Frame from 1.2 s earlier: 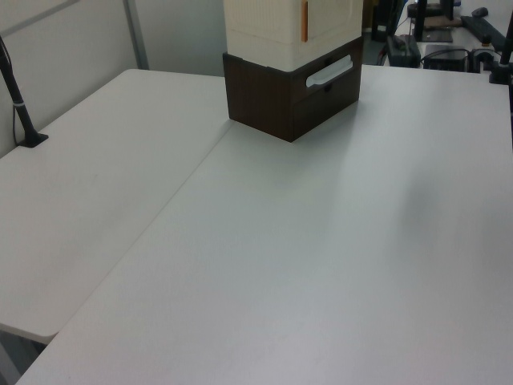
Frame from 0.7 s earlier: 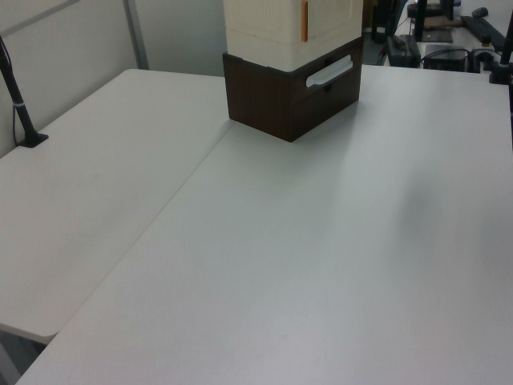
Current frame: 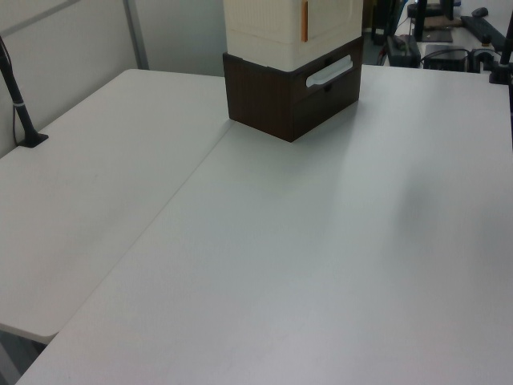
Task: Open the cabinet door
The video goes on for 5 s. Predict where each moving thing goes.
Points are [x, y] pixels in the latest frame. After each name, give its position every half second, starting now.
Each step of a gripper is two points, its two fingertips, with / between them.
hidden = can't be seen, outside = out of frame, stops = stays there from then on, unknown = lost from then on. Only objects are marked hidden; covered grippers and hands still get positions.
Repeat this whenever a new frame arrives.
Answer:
cream cabinet door with orange handle: [327, 14] [327, 14] [327, 14] [327, 14] [327, 14] [327, 14] [327, 14] [329, 15] [337, 16] [357, 15] [381, 13]
gripper: [388, 30]/[380, 42] [370, 20]/[360, 33] outside/[336, 8] [326, 6]/[315, 13] outside/[308, 5] outside/[299, 5] [306, 1]/[303, 3] [308, 2]/[305, 4] [328, 6]/[325, 7] [379, 1]/[365, 9] outside

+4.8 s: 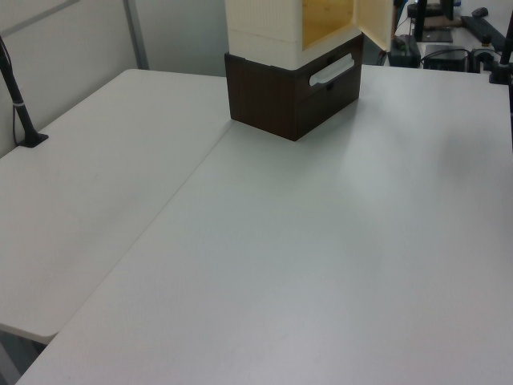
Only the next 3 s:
cream cabinet door with orange handle: [374, 14] [391, 11] [399, 8] stops
gripper: outside/[398, 2] outside outside outside outside [388, 31]/[375, 41] [385, 39]/[373, 52]

